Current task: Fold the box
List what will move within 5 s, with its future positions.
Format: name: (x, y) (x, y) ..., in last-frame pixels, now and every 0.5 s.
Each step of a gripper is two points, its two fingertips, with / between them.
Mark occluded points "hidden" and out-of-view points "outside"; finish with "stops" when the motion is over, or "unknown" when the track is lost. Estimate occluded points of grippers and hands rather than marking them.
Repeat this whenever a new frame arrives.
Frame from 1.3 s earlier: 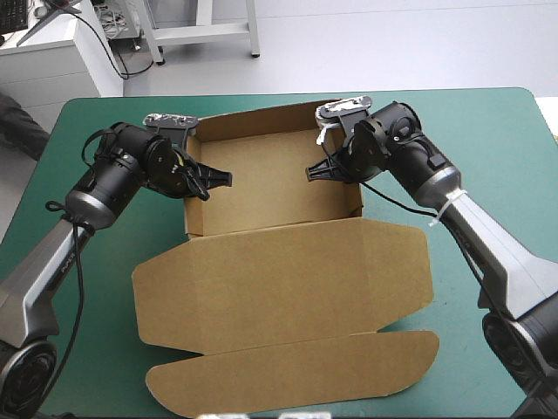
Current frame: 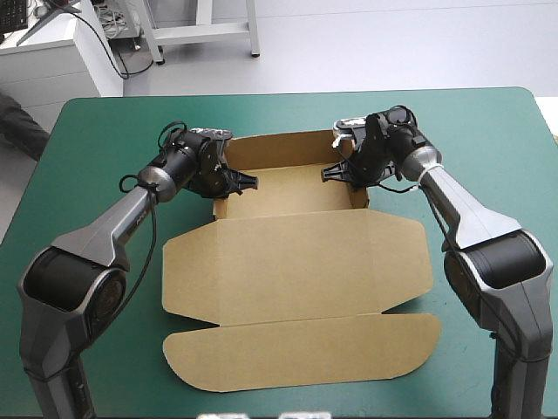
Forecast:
brown cardboard box: (297, 264) (299, 264) (300, 263) (300, 263) (300, 263) (300, 263) (310, 260) (419, 225) (480, 224) stops
left gripper: (225, 197)/(217, 196) (232, 199)/(206, 196) (239, 178)/(203, 174) (192, 137)/(152, 134) (53, 107)/(0, 102) (26, 297)/(3, 301) (95, 363)/(37, 371) (98, 355)/(36, 370) (94, 352)/(32, 367) (92, 347)/(31, 363) (94, 348)/(32, 362)
right gripper: (353, 189)/(361, 188) (336, 186)/(366, 181) (334, 165)/(369, 158) (346, 138)/(382, 133) (349, 146)/(384, 140) (344, 171)/(374, 165) (362, 173)/(370, 170) (487, 165)/(493, 165) (556, 177)/(556, 180) (556, 173)/(556, 179) outside

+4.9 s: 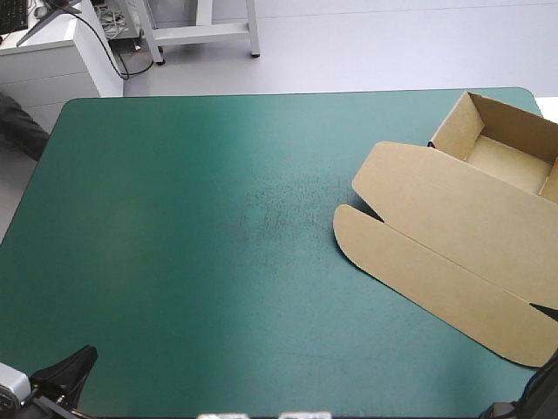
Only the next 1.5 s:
left gripper: (92, 347)/(31, 363) (103, 348)/(41, 359) (105, 345)/(43, 357) (106, 343)/(44, 355)

